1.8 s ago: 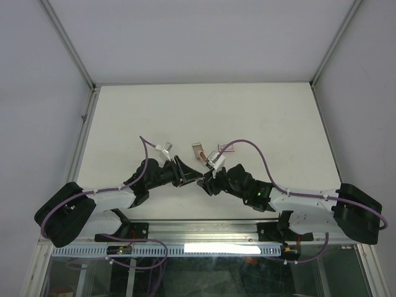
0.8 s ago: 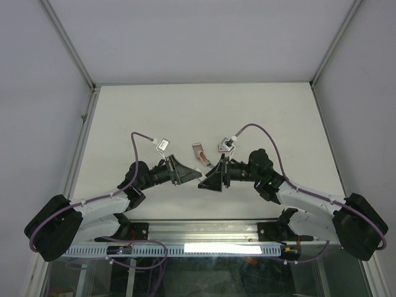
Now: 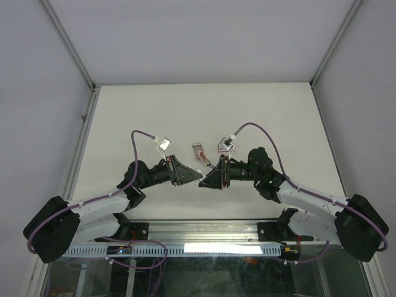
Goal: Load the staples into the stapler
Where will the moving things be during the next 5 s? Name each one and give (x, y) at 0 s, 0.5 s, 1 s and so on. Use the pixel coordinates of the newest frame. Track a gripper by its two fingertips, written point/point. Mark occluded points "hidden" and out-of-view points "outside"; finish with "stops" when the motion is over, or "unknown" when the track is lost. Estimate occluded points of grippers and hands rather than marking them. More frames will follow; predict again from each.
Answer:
white mini stapler: (200, 175) hidden hidden (262, 141) (262, 141) hidden hidden hidden hidden hidden hidden
robot's left gripper: (201, 173)/(202, 174) (180, 151)/(190, 150) (163, 145)/(178, 143) (161, 146)/(176, 143) (161, 145)/(176, 143) (163, 147)/(178, 146) (163, 148)/(178, 147) (163, 148)/(178, 147) (163, 148)/(178, 147) (188, 156)/(200, 160) (197, 154)/(205, 157)
robot's right gripper: (199, 183)/(200, 181) (221, 166)/(226, 165) (253, 147)/(259, 148) (257, 143)/(268, 144) (254, 138)/(271, 141) (253, 141)/(270, 144) (260, 145)/(265, 147) (259, 145)/(265, 146) (252, 137)/(272, 141) (235, 147)/(252, 147) (230, 156)/(244, 154)

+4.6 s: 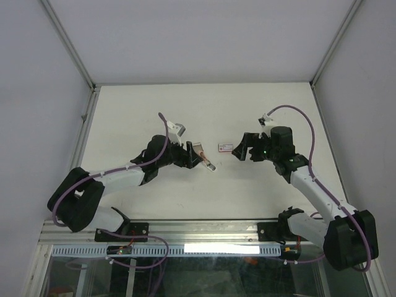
pink mini stapler: (207, 161) (206, 163) (205, 165) (204, 166) hidden hidden hidden hidden hidden (210, 169) (209, 169)
robot's left gripper: (191, 154)/(202, 158) (199, 154)/(206, 157) (204, 156)/(206, 157) (200, 160)/(203, 162) (201, 161)/(205, 163) (198, 161)/(210, 168) (203, 162)/(215, 170) (206, 165)/(218, 173) (189, 153)/(207, 159) (180, 164)/(194, 163) (182, 166)/(194, 163)
robot's right gripper: (233, 152)/(248, 151) (229, 157)/(243, 155) (227, 164)/(240, 162) (219, 172)/(232, 170) (224, 167)/(239, 166) (227, 166)/(243, 165) (229, 165)/(244, 165) (230, 166)/(246, 166) (223, 170)/(238, 164) (205, 171)/(216, 162) (206, 174)/(209, 171)

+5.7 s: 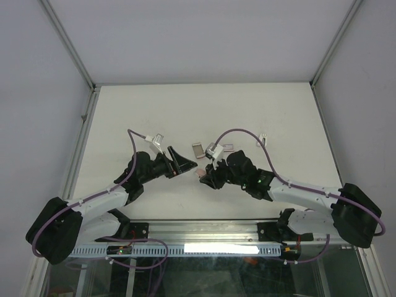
robot's left gripper: (189, 167)/(196, 163) (195, 170)/(199, 167) (200, 174)/(203, 171) (201, 174)/(204, 172) (202, 174)/(204, 172) (202, 171)/(204, 169) (200, 167)/(201, 167) stops
robot's right gripper: (201, 179)/(203, 176) (199, 180)/(201, 177) (201, 180)/(203, 177) (201, 178)/(204, 175) (201, 178)/(204, 174) (199, 178)/(212, 164) (194, 180)/(201, 172) (196, 180)/(198, 177) (197, 182)/(199, 178) (197, 185)/(200, 179) (197, 179)/(201, 174)

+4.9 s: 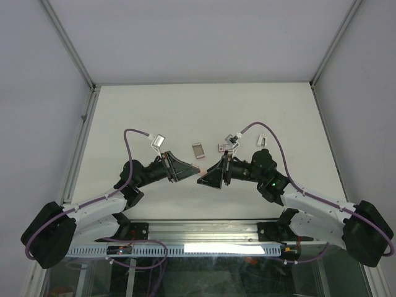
robot's right gripper: (197, 180)/(201, 174) (196, 175)/(197, 173) (196, 176)/(197, 174) (195, 178)/(197, 175) (195, 176)/(198, 177) stops

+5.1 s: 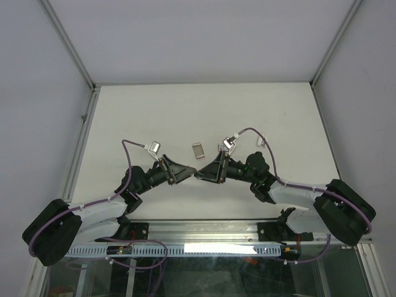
pink mini stapler: (194, 171) (195, 169) (196, 172) (199, 179) (200, 179) (197, 173) (194, 167) (192, 166) (192, 165) (198, 162) (224, 153)
robot's left gripper: (195, 170)/(195, 169) (194, 170)/(195, 168) (195, 177)/(197, 177) (200, 180)/(201, 182) (202, 184)/(203, 186) (201, 175)/(201, 177) (197, 167)/(198, 168) (196, 166)/(197, 168) (196, 166)/(197, 167) (196, 167)/(197, 167) (180, 159)/(190, 157)
robot's right gripper: (194, 174)/(196, 176) (196, 176)/(197, 176) (200, 172)/(201, 171) (203, 182)/(204, 181) (205, 184)/(206, 183) (197, 172)/(201, 170) (190, 160)/(193, 160) (188, 159)/(189, 159) (187, 158)/(190, 159) (190, 157)/(192, 158) (232, 139)/(235, 141)

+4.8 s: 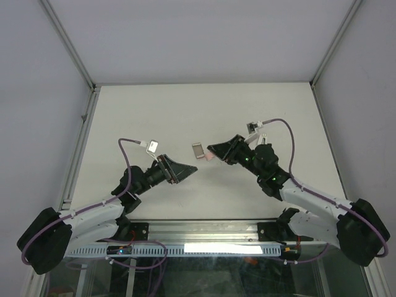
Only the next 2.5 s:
pink mini stapler: (210, 155) (252, 150) stops
robot's left gripper: (190, 166)/(196, 166) (168, 159)/(179, 155) (166, 163)/(178, 159) (159, 158)/(173, 153) (109, 150)/(121, 137) (97, 159)/(111, 145)
robot's right gripper: (209, 147)/(211, 147) (250, 144)/(254, 146) (248, 148)/(253, 149) (245, 144)/(261, 146) (267, 136)/(285, 142) (275, 142)/(293, 149)

